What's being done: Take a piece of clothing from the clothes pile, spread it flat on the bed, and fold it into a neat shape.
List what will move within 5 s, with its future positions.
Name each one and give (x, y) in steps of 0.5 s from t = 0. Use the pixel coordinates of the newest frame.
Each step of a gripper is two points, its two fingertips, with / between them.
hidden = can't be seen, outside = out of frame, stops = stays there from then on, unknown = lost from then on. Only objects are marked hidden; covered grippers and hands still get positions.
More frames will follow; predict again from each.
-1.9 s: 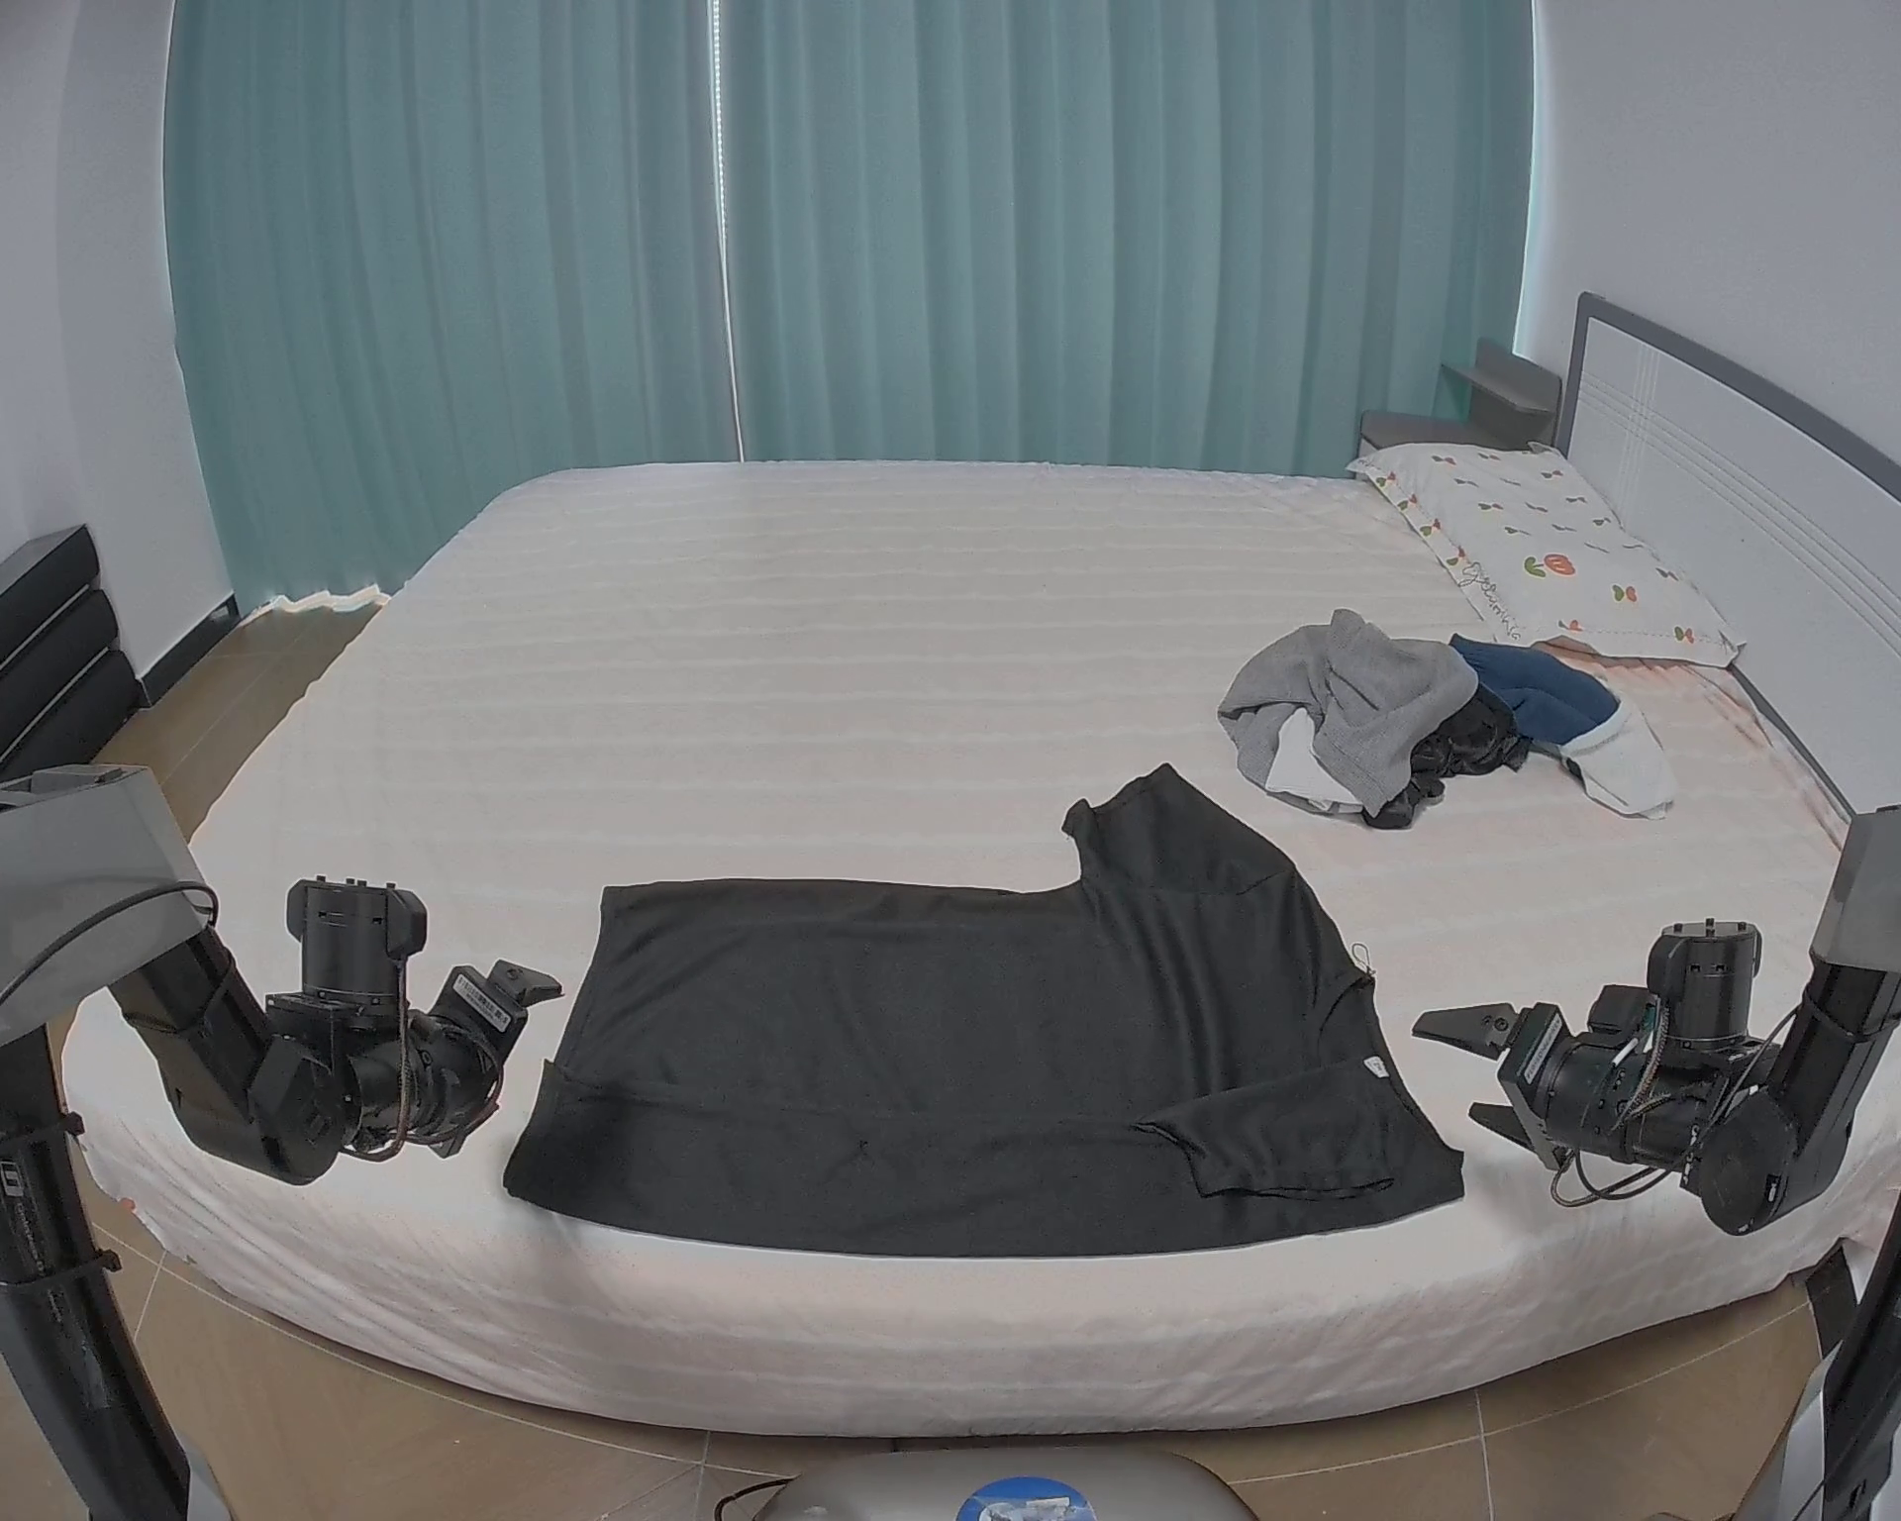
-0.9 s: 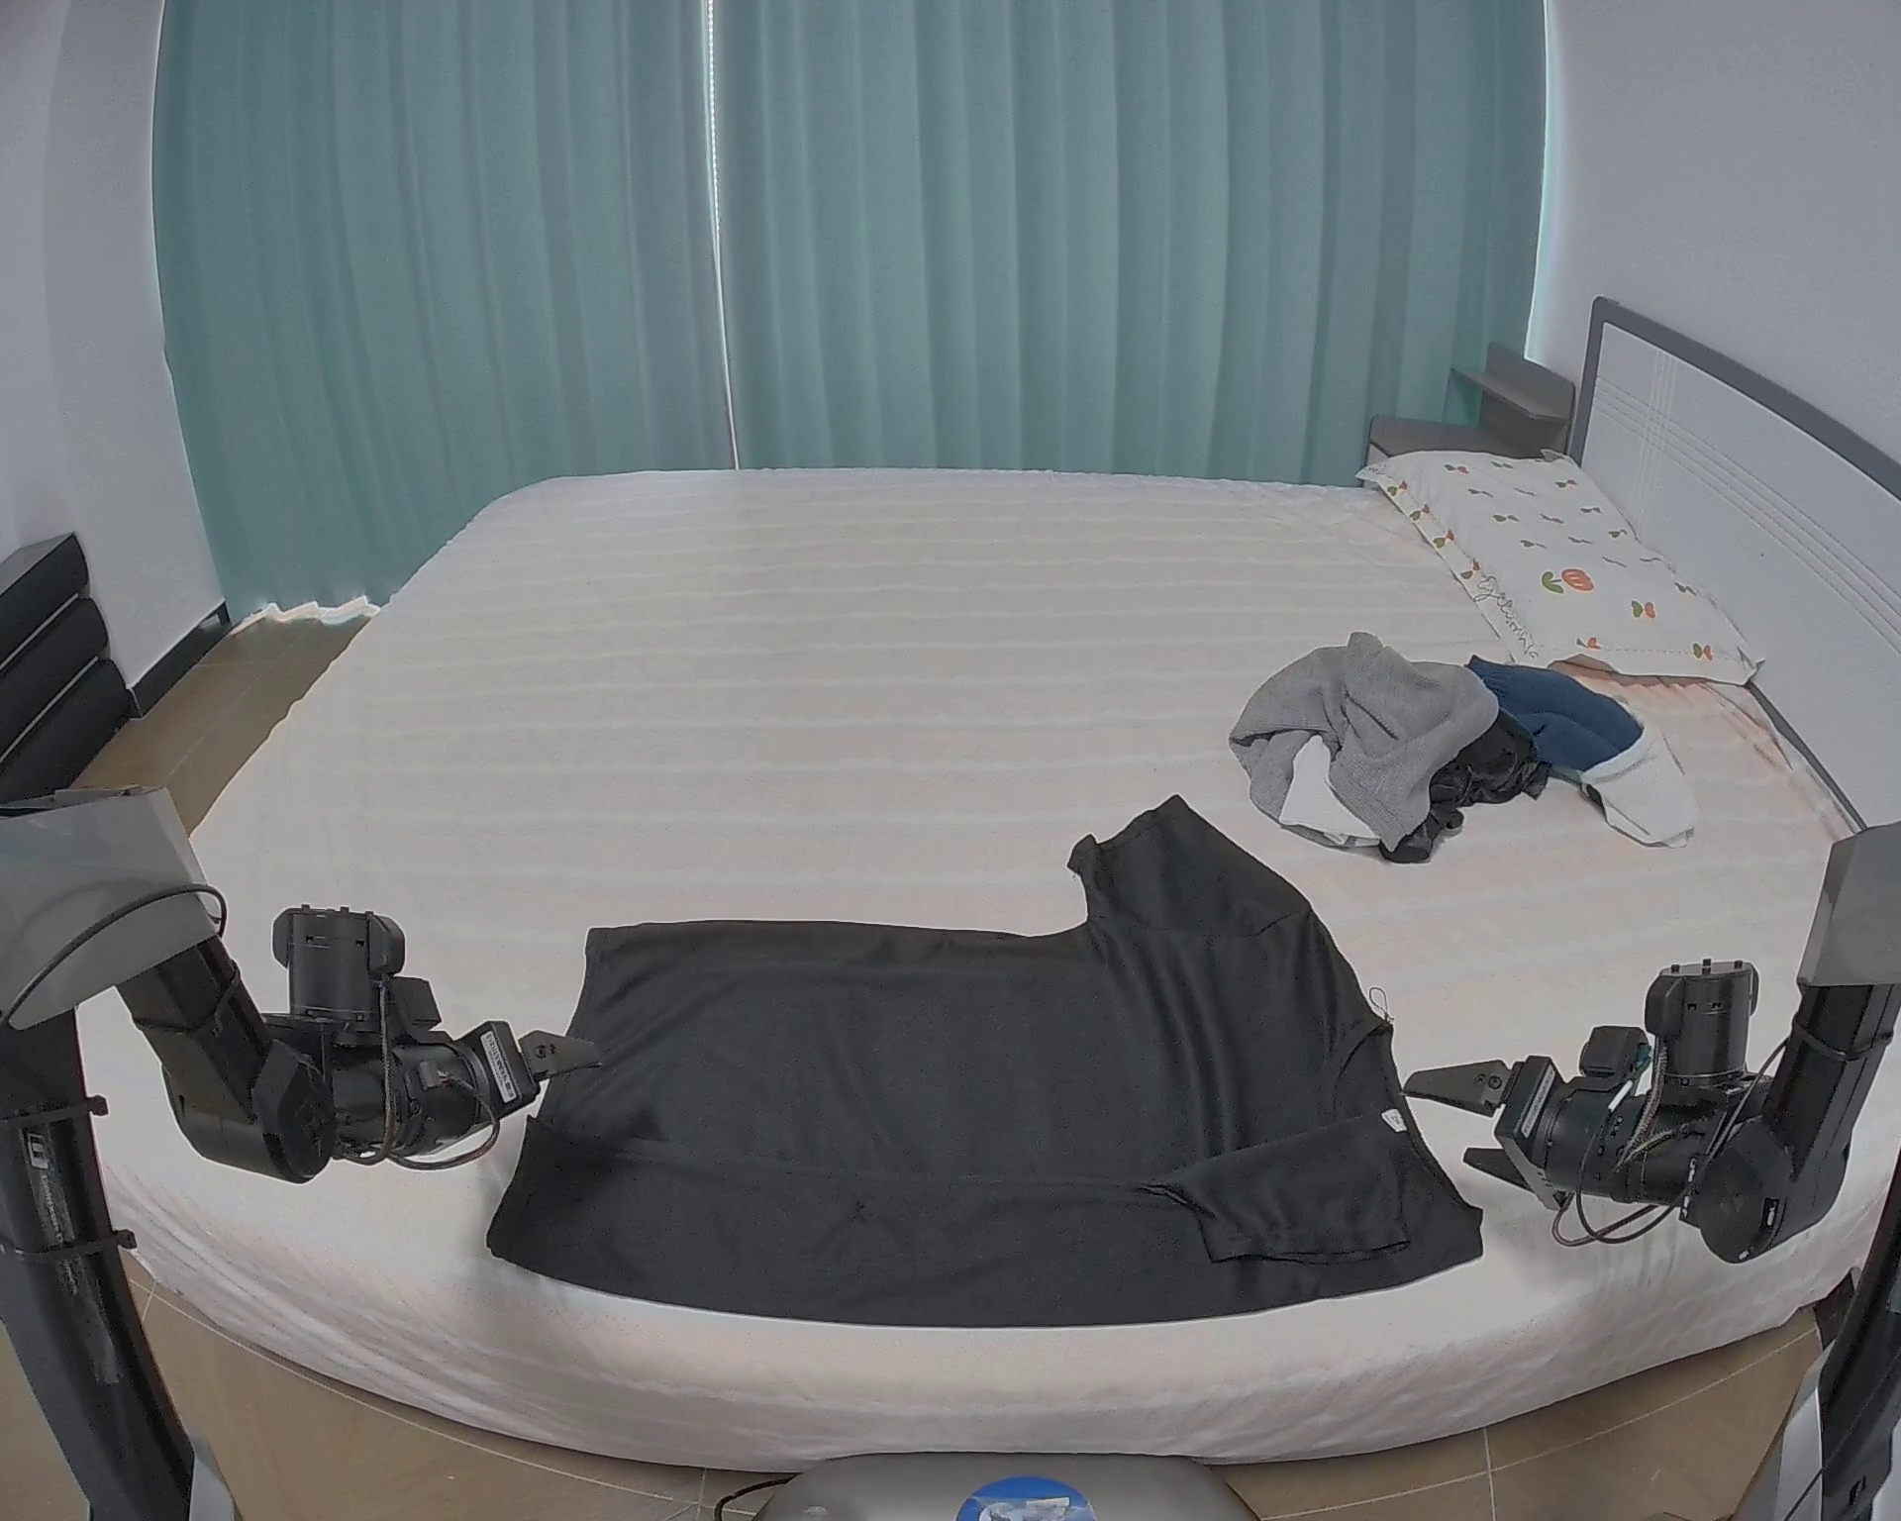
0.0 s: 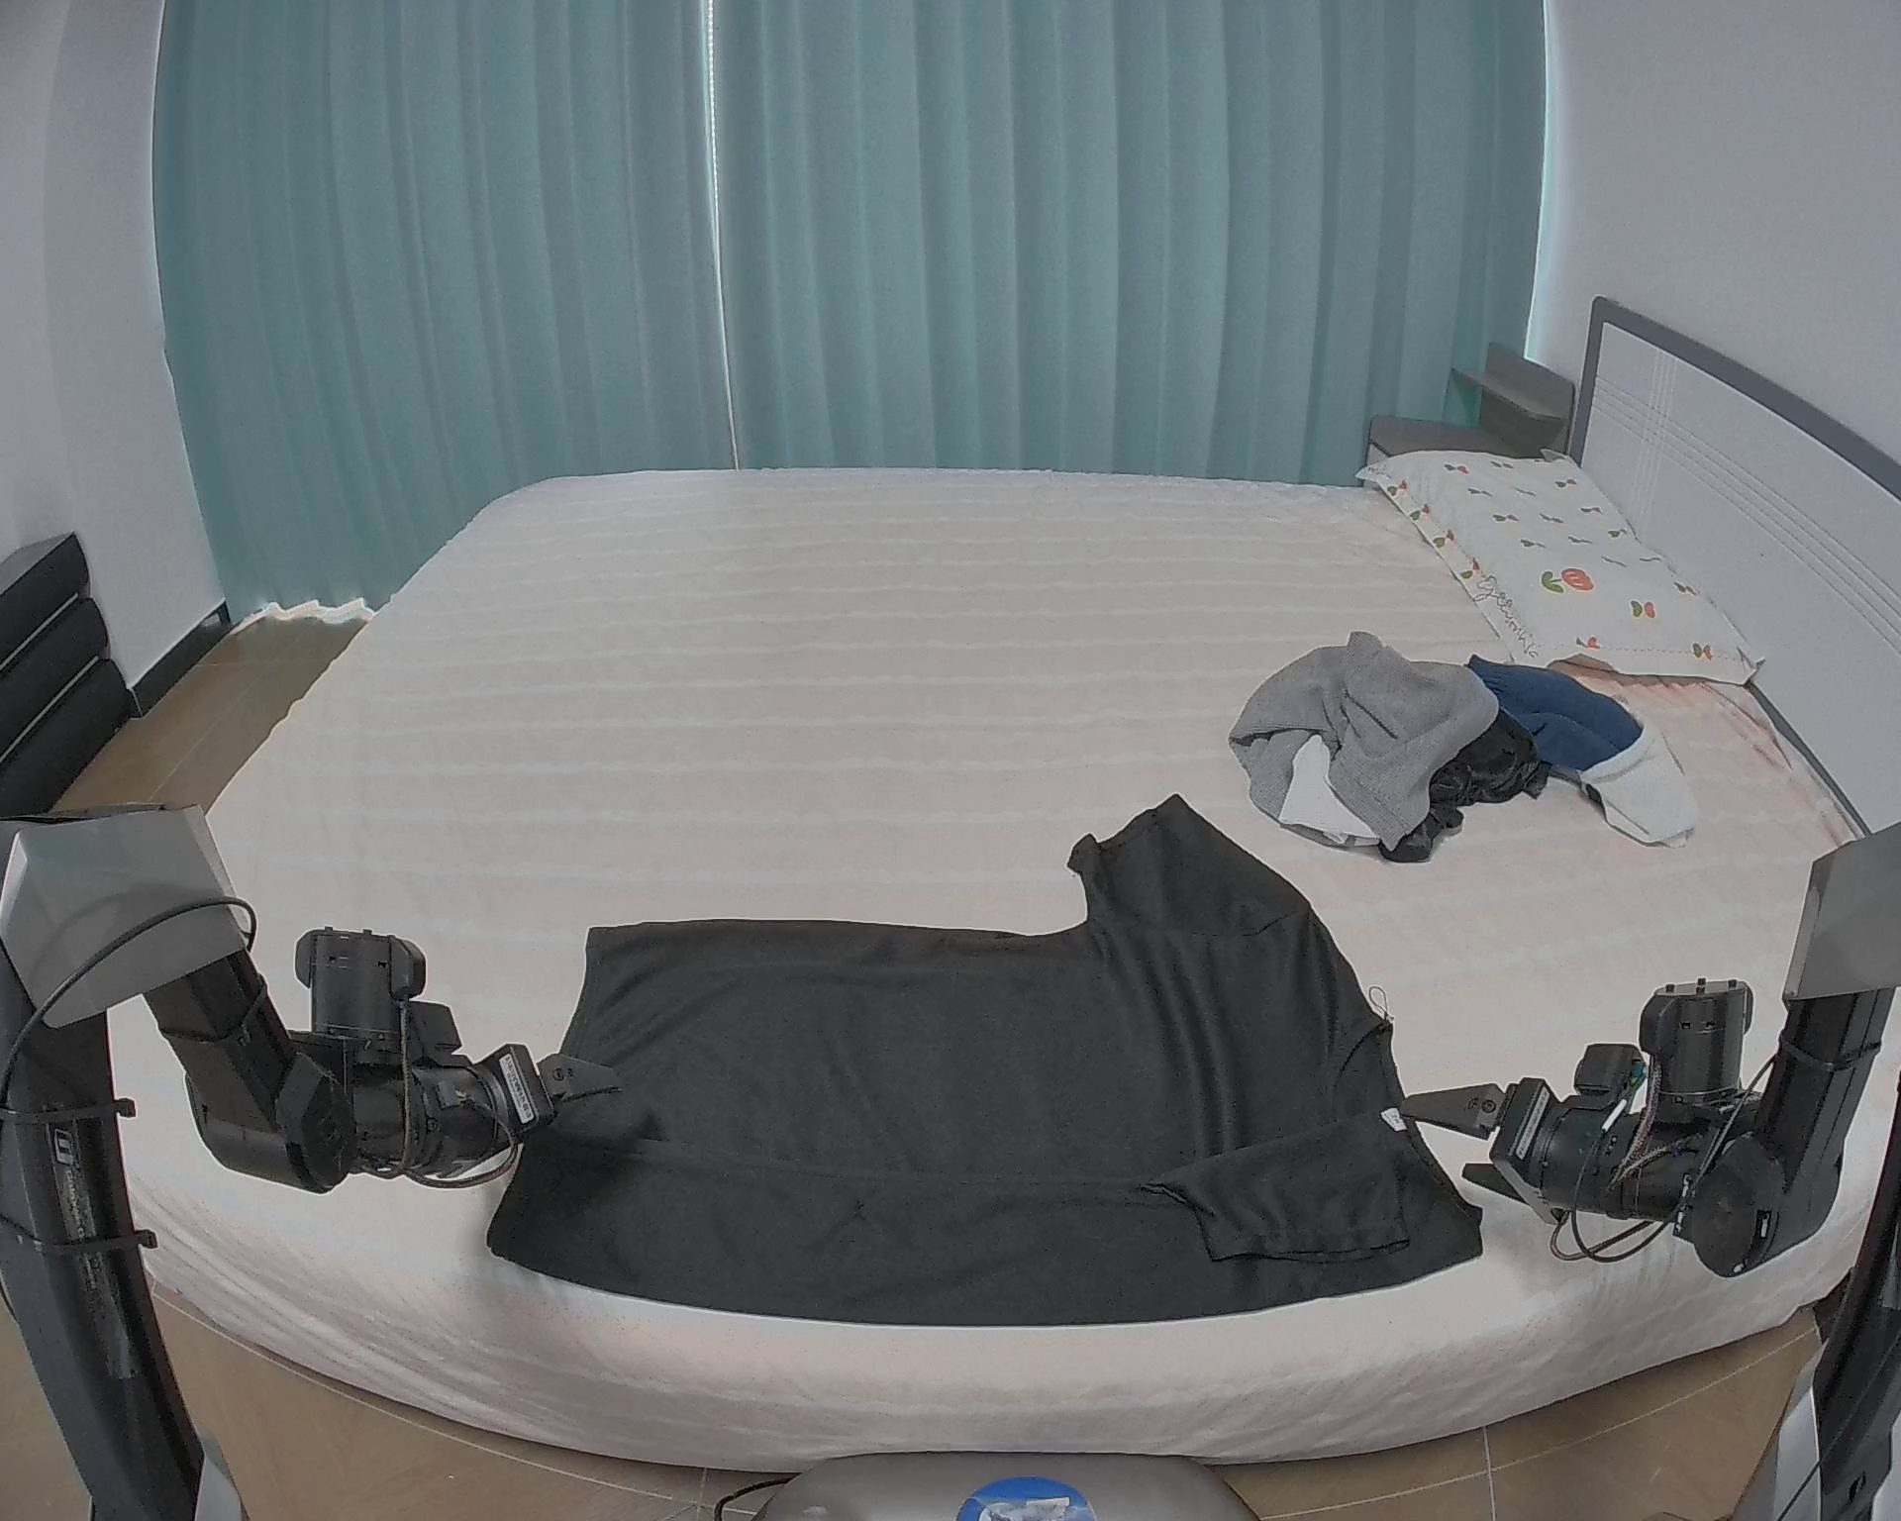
robot's left gripper: (522, 1135)/(612, 1084) (549, 1131)/(579, 1114) (532, 1123)/(537, 1120) (526, 1124)/(530, 1121) (527, 1126)/(531, 1122) (527, 1126)/(531, 1123) (527, 1126)/(531, 1122) (527, 1126)/(531, 1122) (499, 1141)/(557, 1102) (486, 1135)/(571, 1069) (490, 1115)/(576, 1050)
robot's right gripper: (1410, 1094)/(1470, 1157) (1411, 1094)/(1471, 1157) (1395, 1055)/(1459, 1112) (1347, 1079)/(1418, 1122) (1314, 1076)/(1388, 1109) (1329, 1076)/(1400, 1109) (1373, 1102)/(1377, 1104) (1399, 1065)/(1402, 1067) (1383, 1075)/(1401, 1084) (1370, 1027)/(1433, 1073) (1369, 1033)/(1432, 1079)

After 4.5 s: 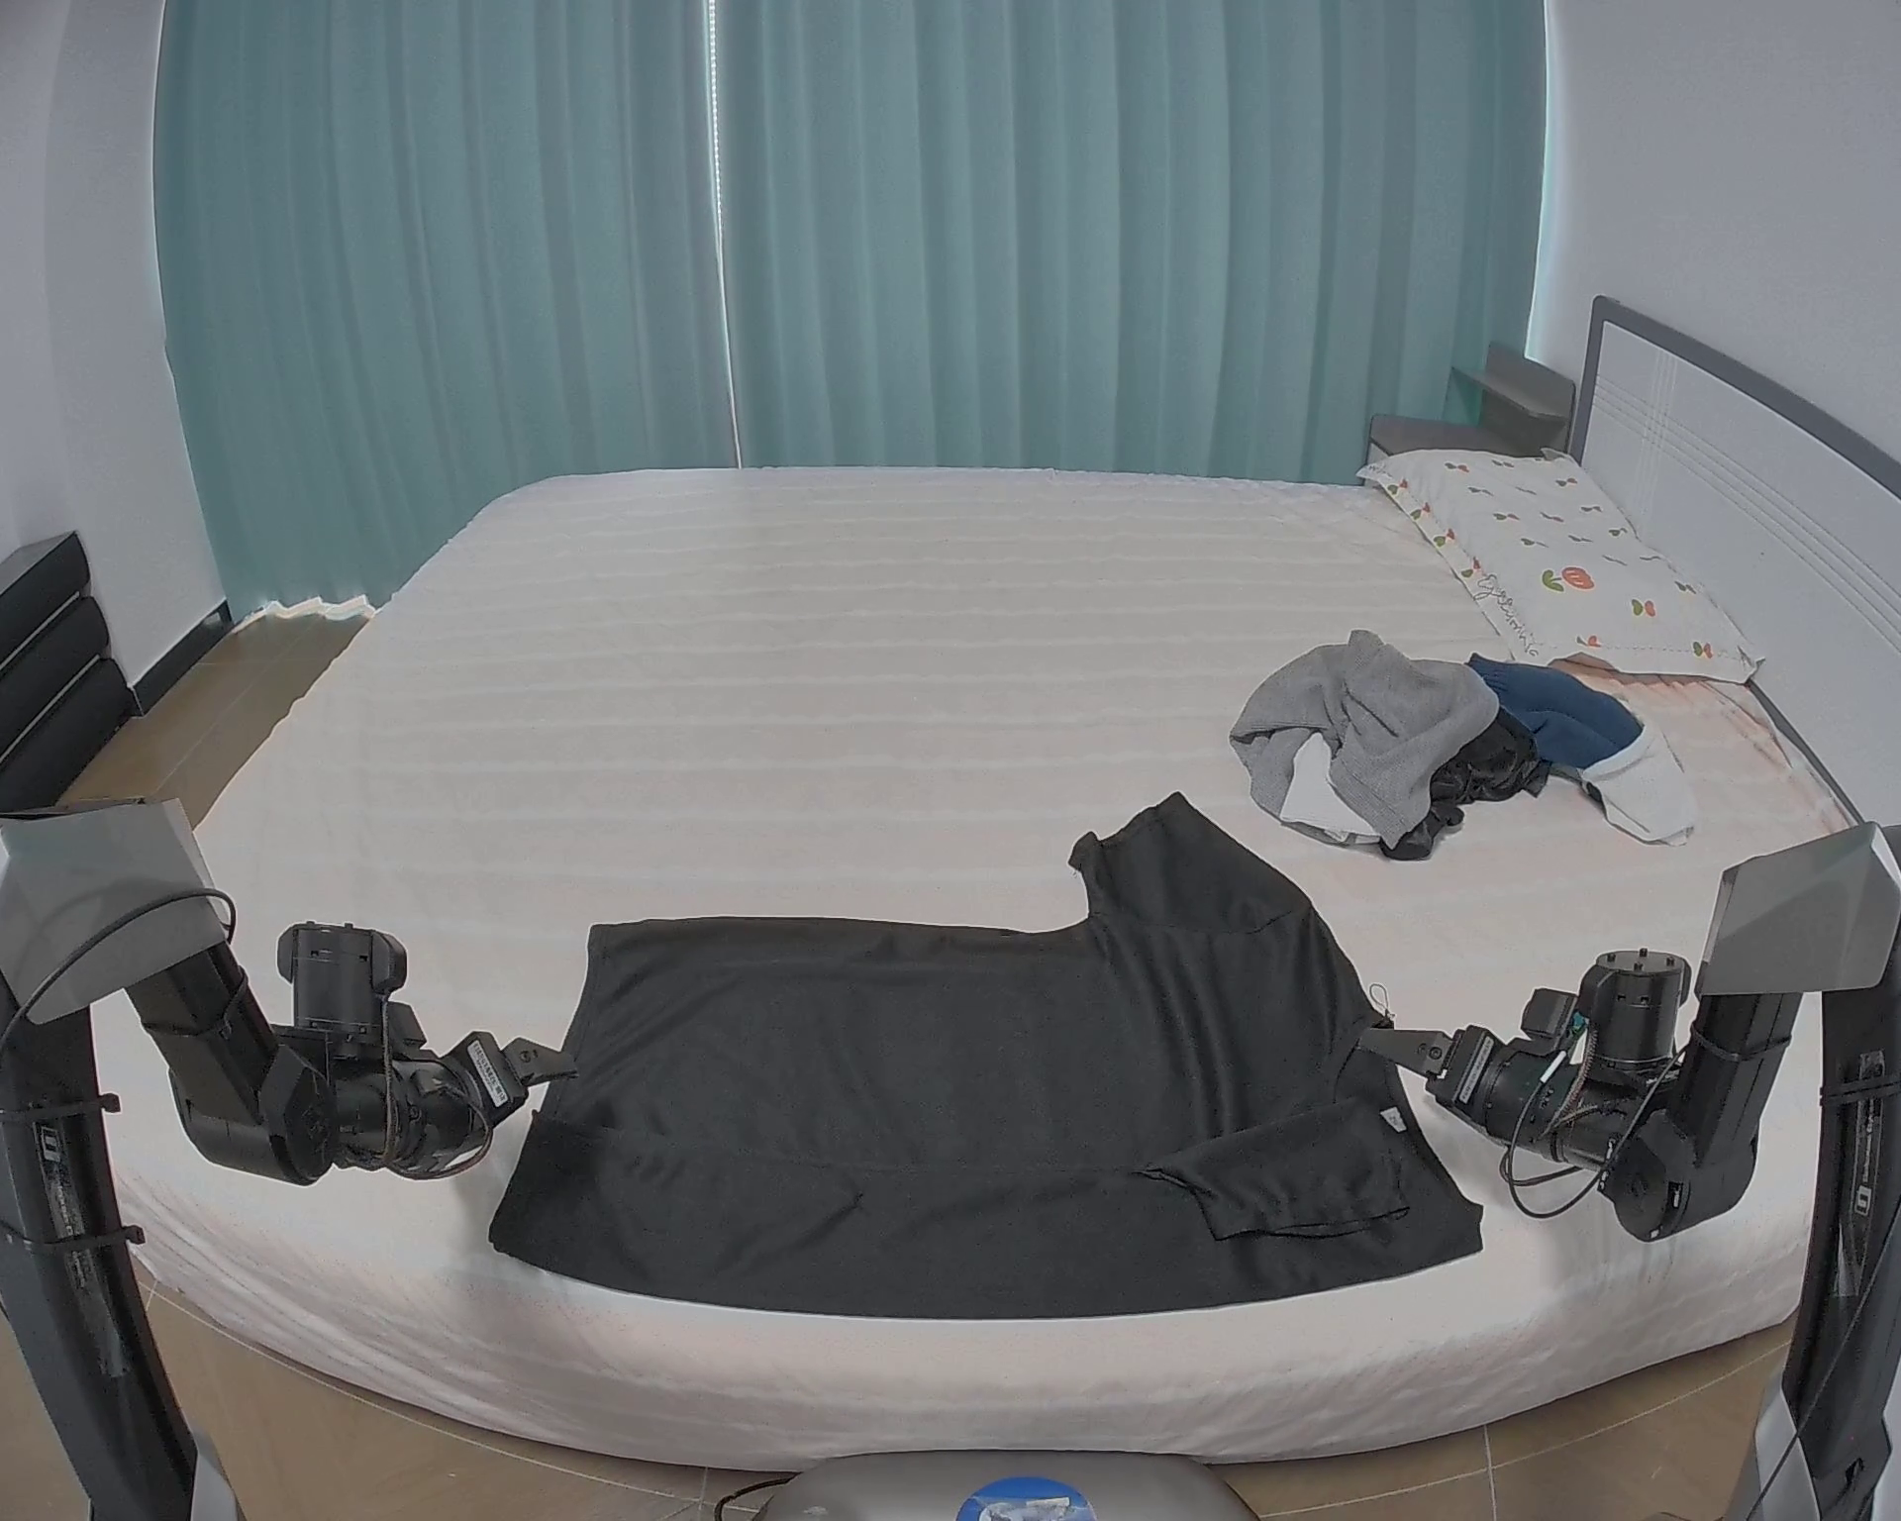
black T-shirt: (1007, 1105) (994, 1126) (981, 1147) (968, 1168) stops
robot's left gripper: (486, 1135)/(571, 1069) (490, 1115)/(576, 1050) (487, 1074)/(565, 992) (488, 1051)/(561, 965) (495, 980)/(567, 896) (524, 962)/(602, 898) (550, 996)/(629, 936) (563, 963)/(566, 959) stops
robot's right gripper: (1370, 1027)/(1433, 1073) (1369, 1033)/(1432, 1079) (1365, 1037)/(1429, 1083) (1363, 1043)/(1427, 1088) (1357, 1048)/(1422, 1093) (1343, 1065)/(1410, 1109) (1344, 1066)/(1411, 1109) (1328, 1021)/(1402, 1065) (1268, 908)/(1350, 955) (1227, 891)/(1311, 933) (1252, 916)/(1277, 929)

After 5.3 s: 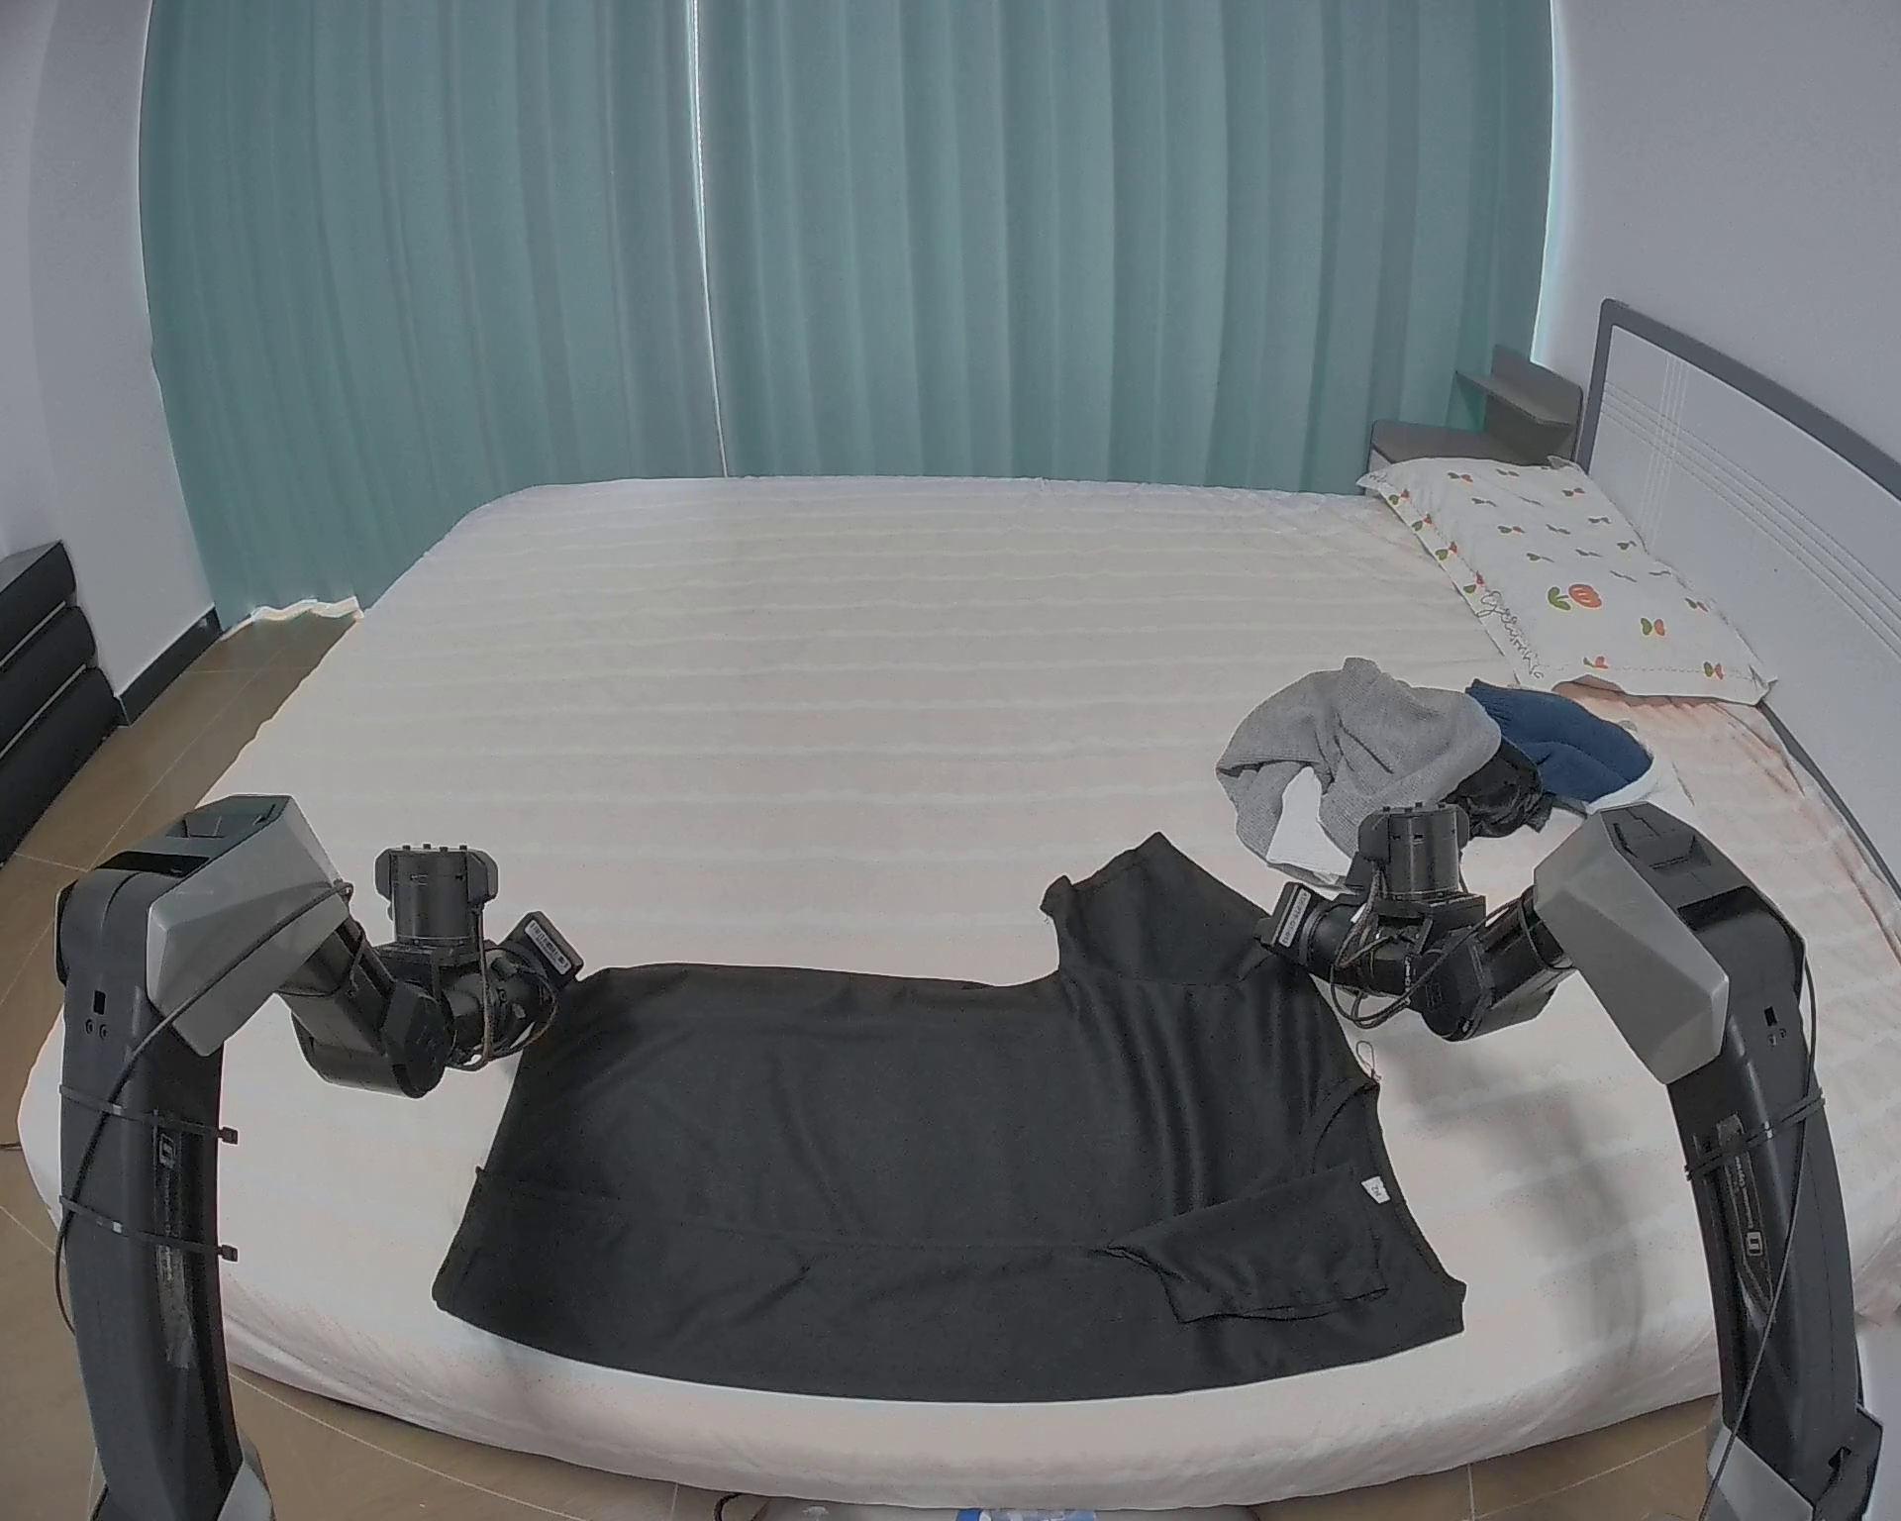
black T-shirt: (968, 1168) (961, 1160) (952, 1153) (947, 1150) (947, 1150) (947, 1150) (947, 1162) (957, 1198) (959, 1220) stops
robot's left gripper: (560, 974)/(564, 969) (537, 944)/(541, 940) (507, 920)/(510, 915) (497, 911)/(500, 906) (490, 913)/(493, 908) (485, 916)/(488, 911) (482, 944)/(486, 940) (484, 1025)/(489, 1022) (488, 1121)/(493, 1119) (486, 1146)/(492, 1145) (441, 1158)/(539, 1139)
robot's right gripper: (1266, 915)/(1270, 917) (1291, 877)/(1296, 880) (1297, 872)/(1301, 875) (1298, 871)/(1303, 873) (1305, 898)/(1309, 900) (1317, 869)/(1322, 872) (1324, 902)/(1328, 904) (1340, 996)/(1344, 998) (1355, 1091)/(1360, 1092) (1357, 1125)/(1362, 1126) (1323, 1110)/(1397, 1119)

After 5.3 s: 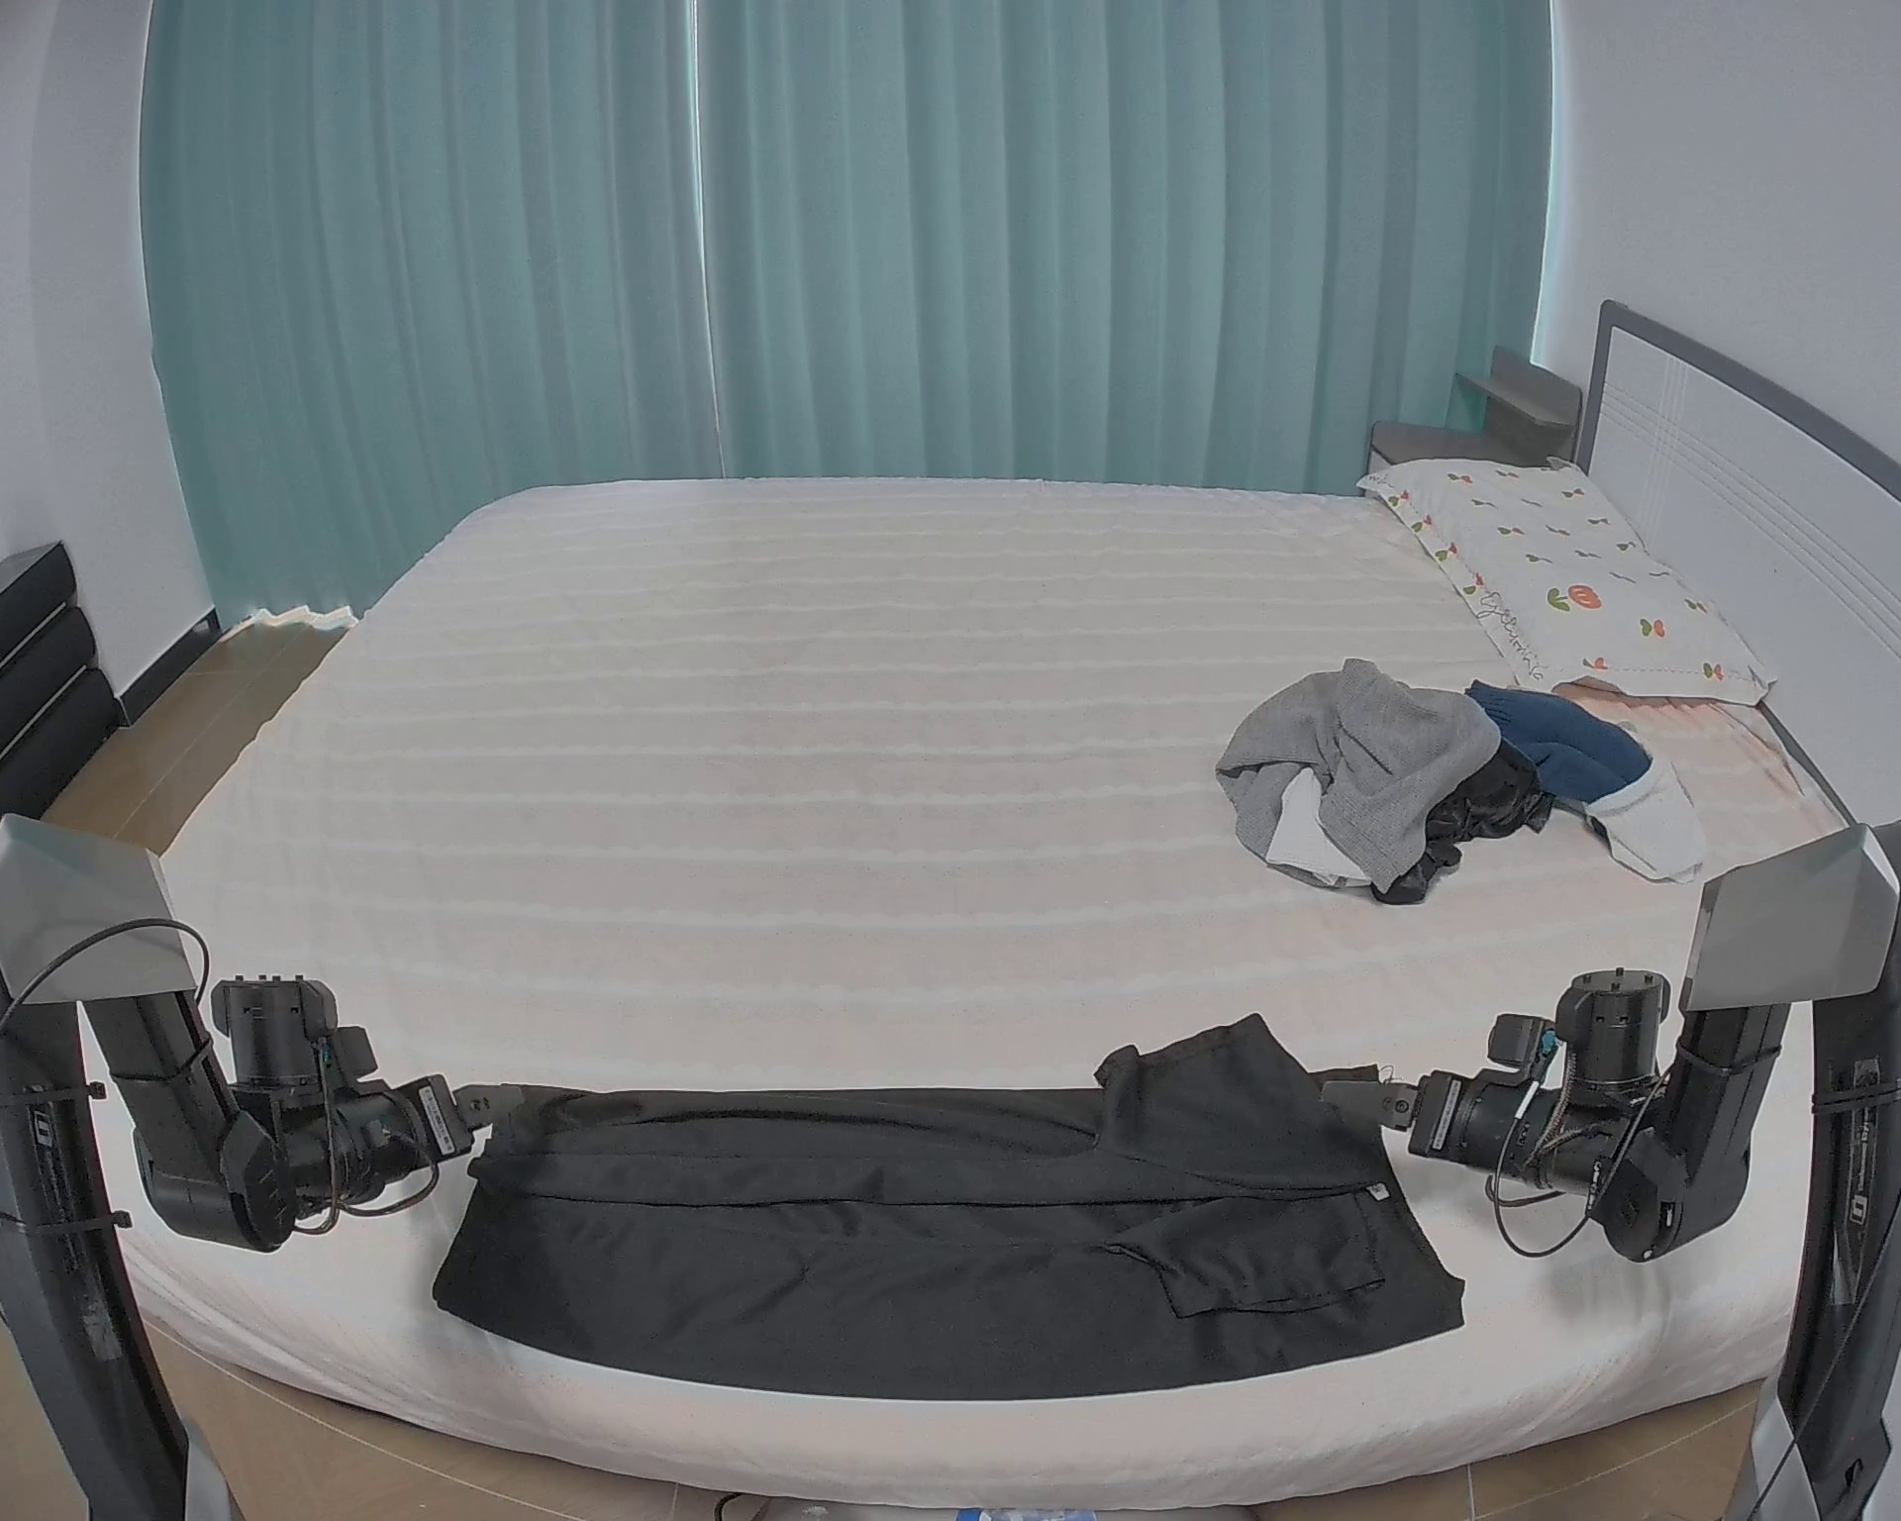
robot's left gripper: (427, 1127)/(518, 1089) (492, 1084)/(568, 1010) (494, 1100)/(577, 1041) (518, 1082)/(523, 1078) (517, 1081)/(522, 1077) (508, 1084)/(512, 1080) (495, 1065)/(499, 1060) (460, 1107)/(530, 1030) stops
robot's right gripper: (1336, 1072)/(1409, 1093) (1347, 1031)/(1409, 1077) (1344, 1028)/(1406, 1074) (1323, 1036)/(1387, 1082) (1306, 1040)/(1369, 1086) (1363, 1043)/(1366, 1046) (1375, 1012)/(1379, 1015) (1353, 1000)/(1399, 1035) (1304, 970)/(1369, 1016) (1264, 1018)/(1333, 1057) (1307, 1065)/(1310, 1067)

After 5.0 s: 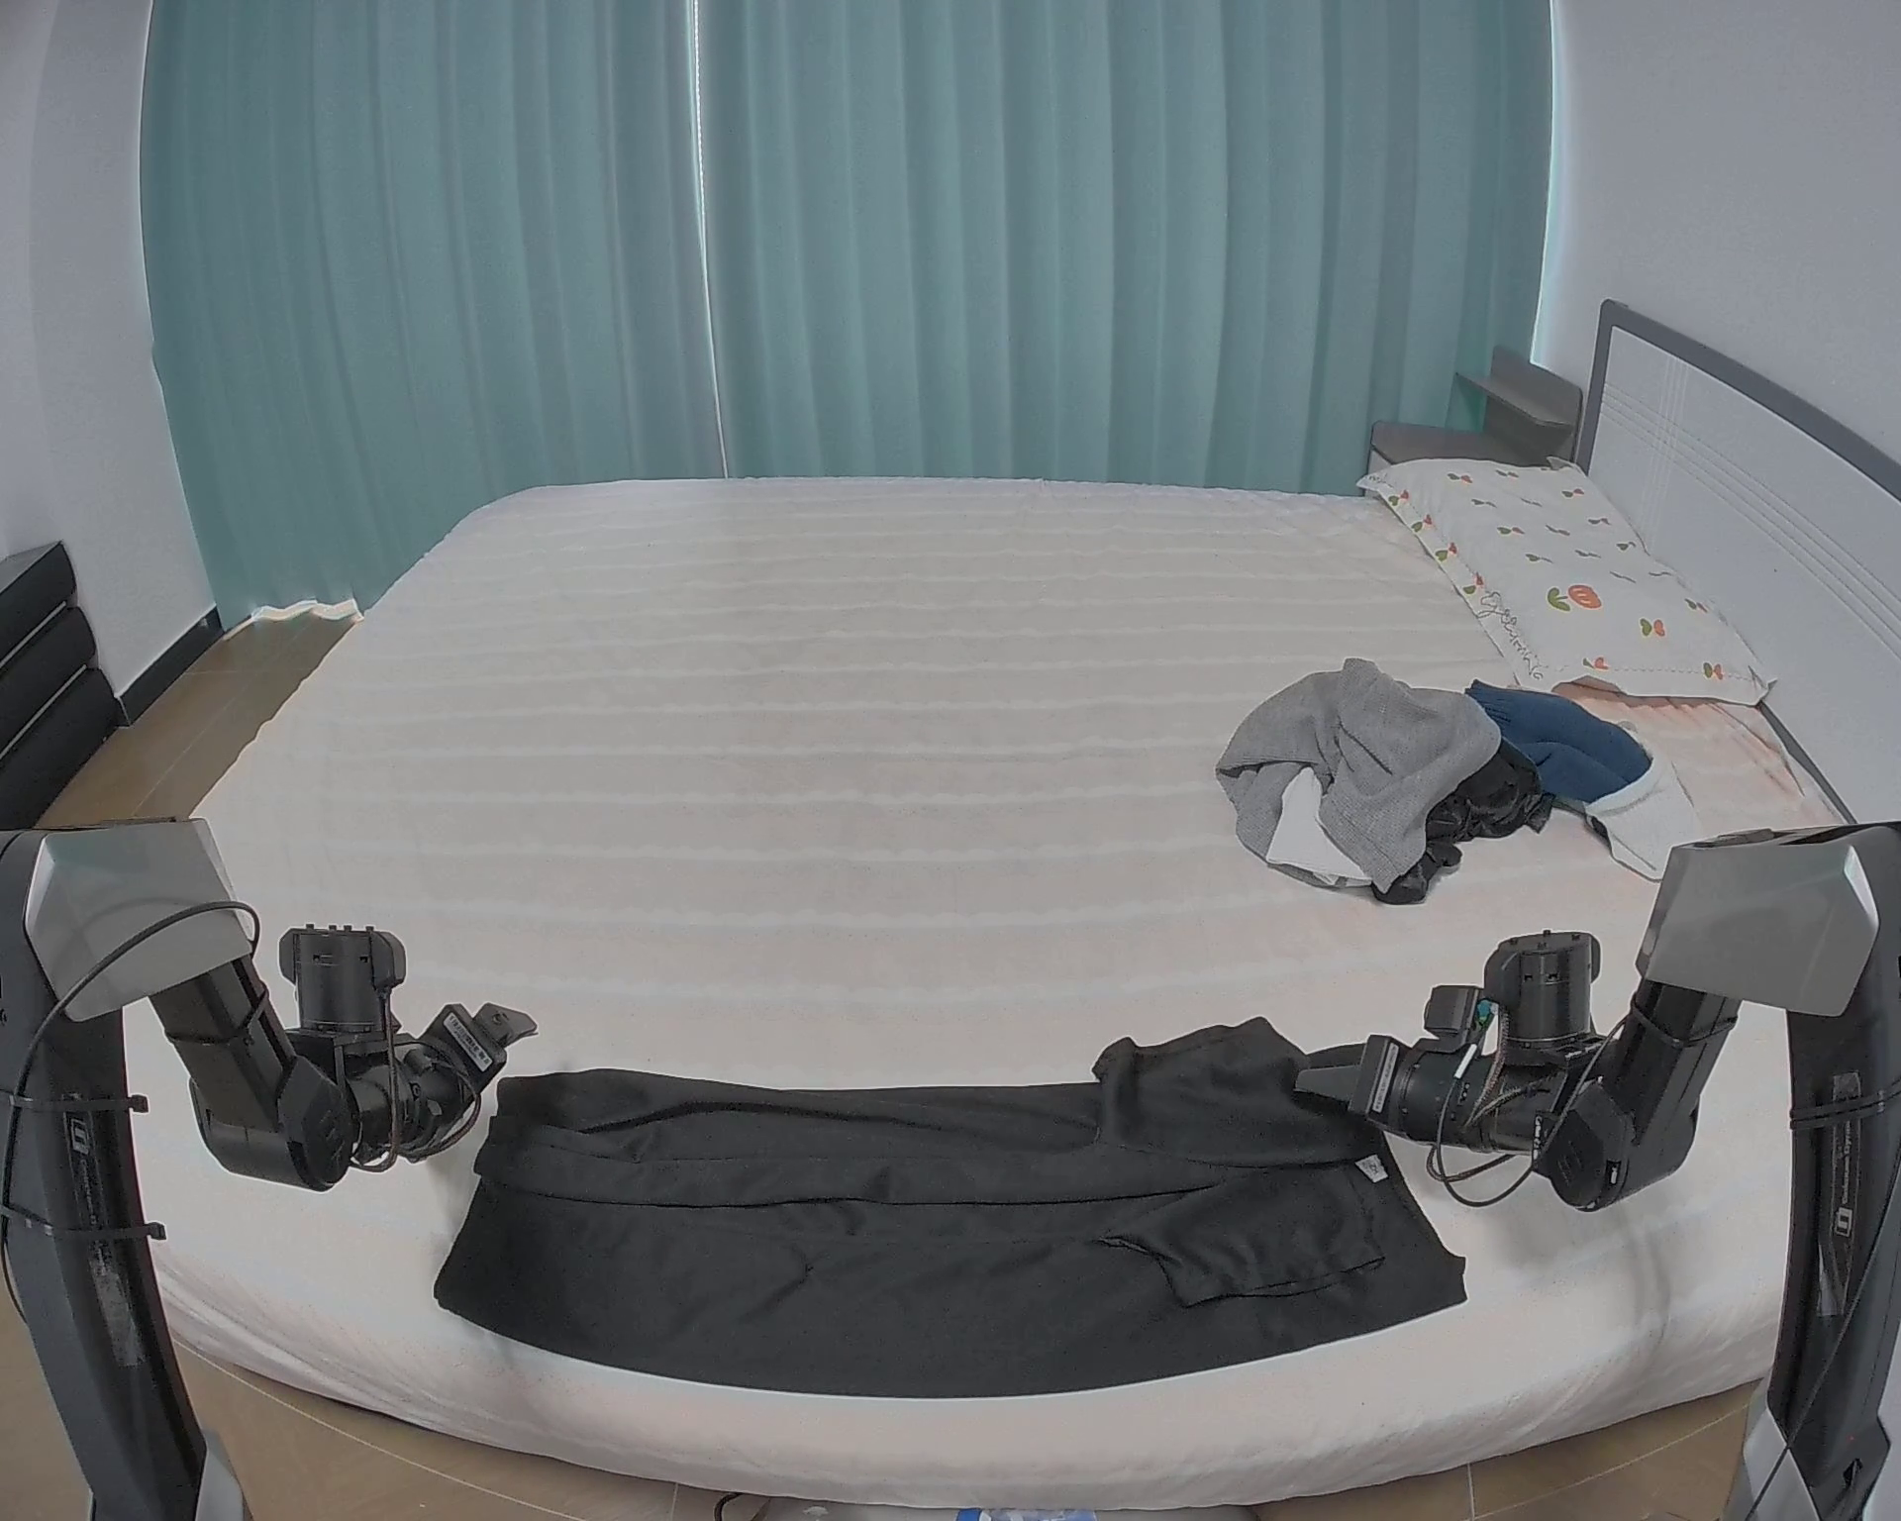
black T-shirt: (956, 1218) (954, 1221) (951, 1223) (950, 1224) (950, 1224) (949, 1222) (947, 1220) (946, 1219) (945, 1218) (945, 1215) (947, 1168)
robot's left gripper: (457, 1111)/(528, 1029) (454, 1113)/(525, 1030) (451, 1106)/(523, 1021) (460, 1165)/(546, 1094) (465, 1173)/(559, 1109) (500, 1145)/(506, 1141) (494, 1086)/(499, 1082) (493, 1076)/(498, 1071) (493, 1074)/(498, 1069) (493, 1051)/(497, 1046) (489, 979)/(492, 974)
robot's right gripper: (1307, 1065)/(1310, 1067) (1345, 1094)/(1349, 1096) (1351, 1152)/(1354, 1153) (1321, 1086)/(1396, 1108) (1334, 999)/(1410, 1061) (1285, 1068)/(1370, 1153) (1238, 1109)/(1330, 1197) (1235, 1108)/(1329, 1192) (1295, 1142)/(1303, 1149) (1315, 1083)/(1320, 1088) (1338, 888)/(1341, 894)

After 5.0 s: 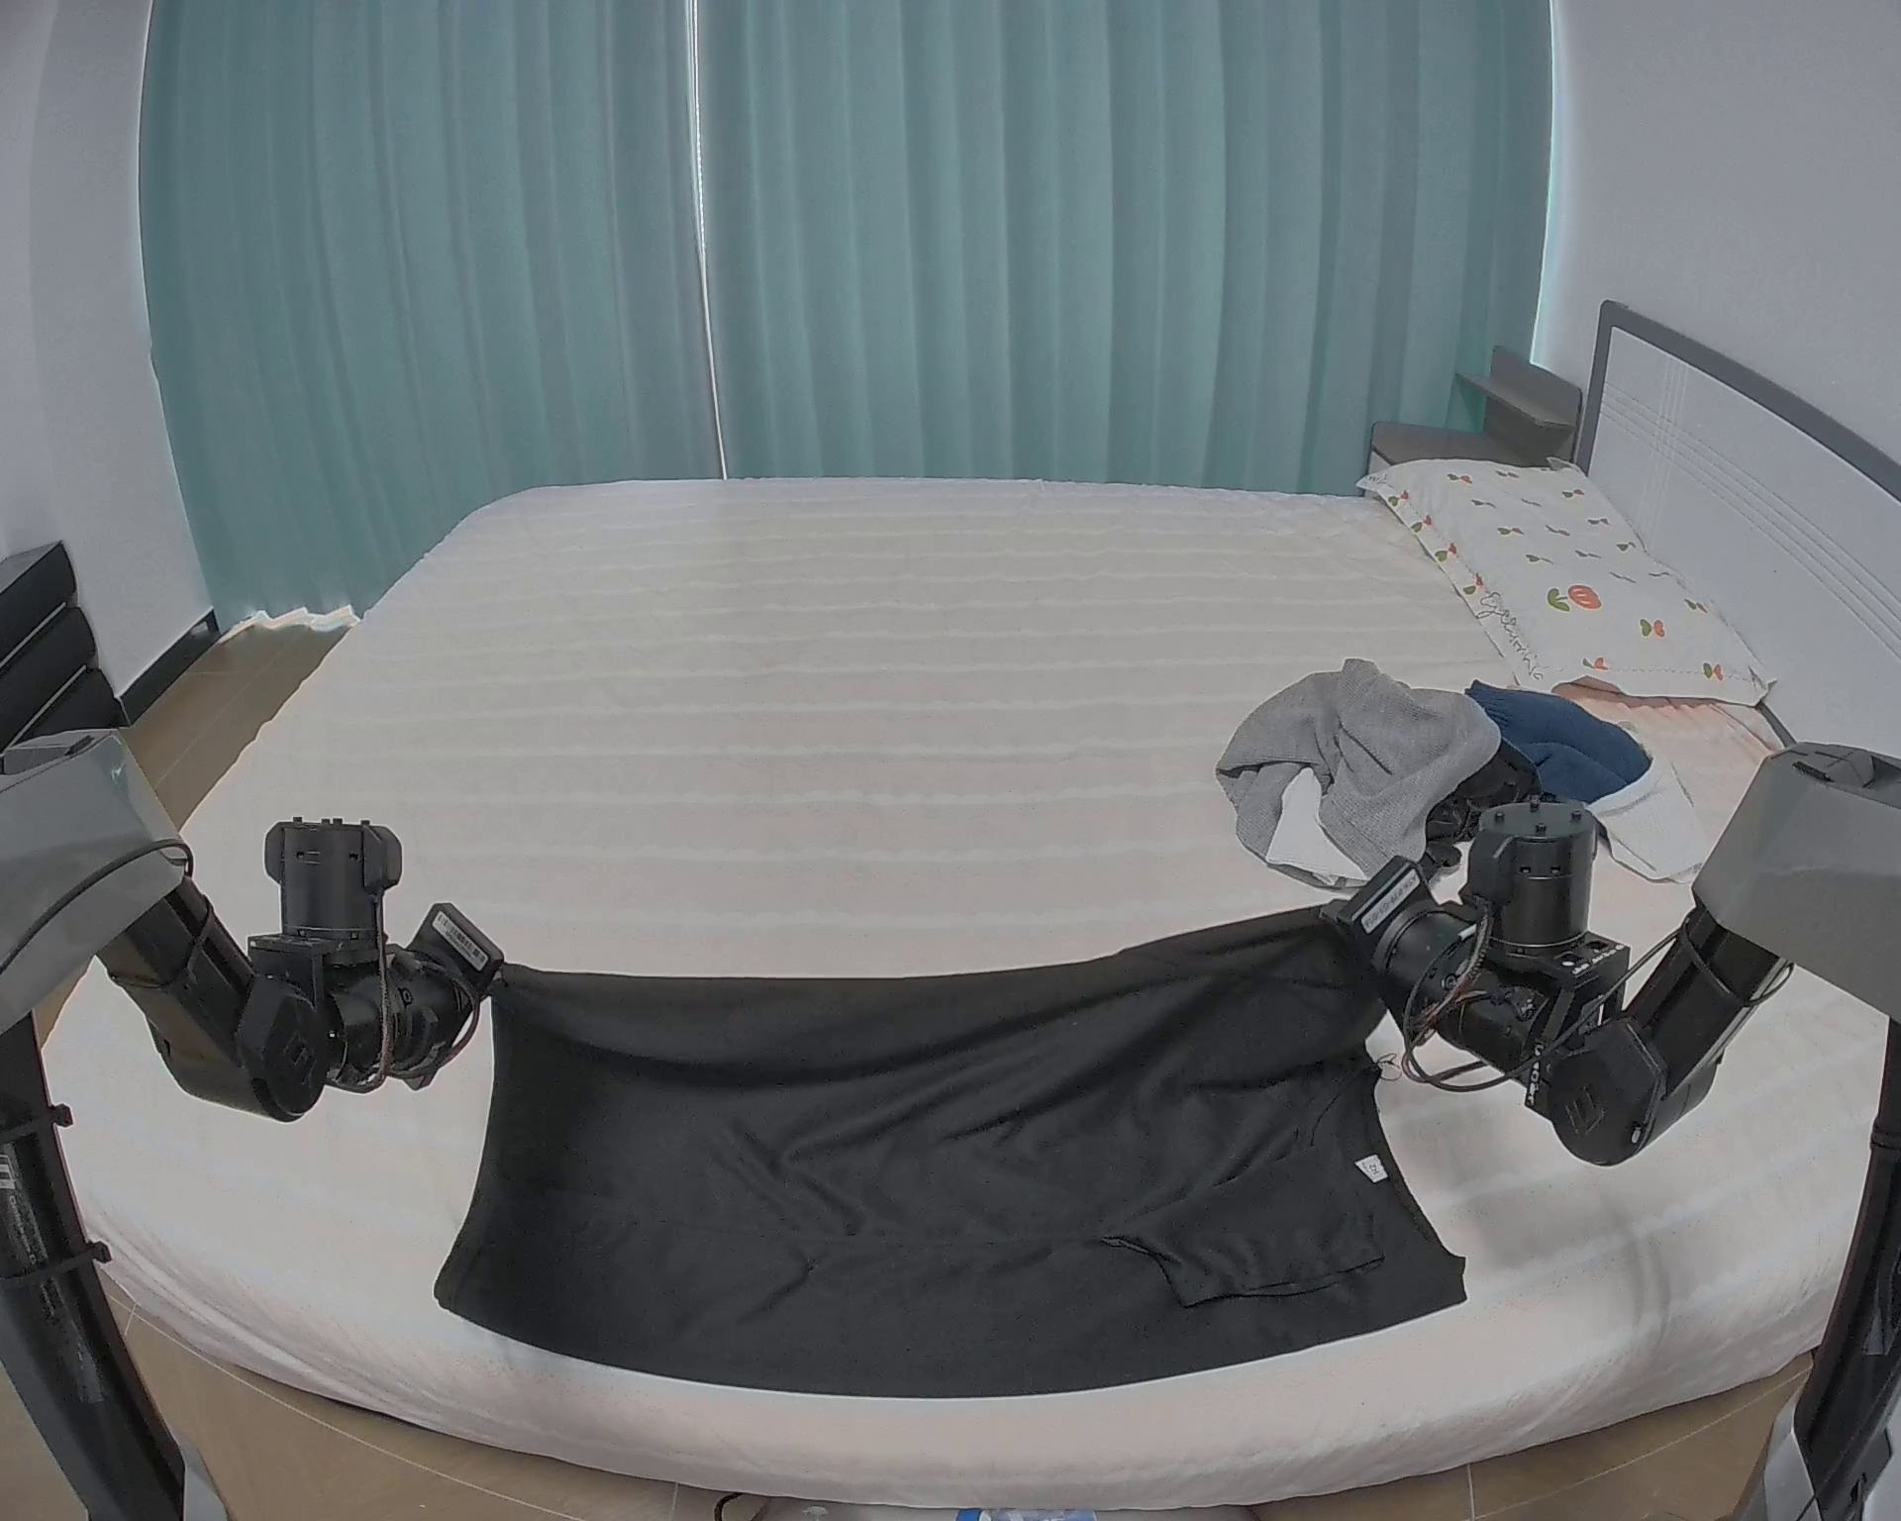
black T-shirt: (947, 1168) (941, 1179) (945, 1216) stops
robot's left gripper: (489, 979)/(492, 974) (479, 1008)/(483, 1004) (490, 1116)/(495, 1113) (494, 1159)/(511, 1152) (441, 1164)/(543, 1116) (470, 1130)/(550, 1054) (485, 1143)/(560, 1062) stops
robot's right gripper: (1338, 888)/(1341, 894) (1344, 1012)/(1348, 1017) (1328, 1142)/(1333, 1145) (1320, 1173)/(1329, 1176) (1315, 1059)/(1402, 1112) (1298, 1027)/(1388, 1082) (1270, 1082)/(1355, 1133) (1304, 1110)/(1330, 1126) (1323, 1067)/(1327, 1070) (1315, 1068)/(1319, 1070) (1285, 1046)/(1356, 1076)

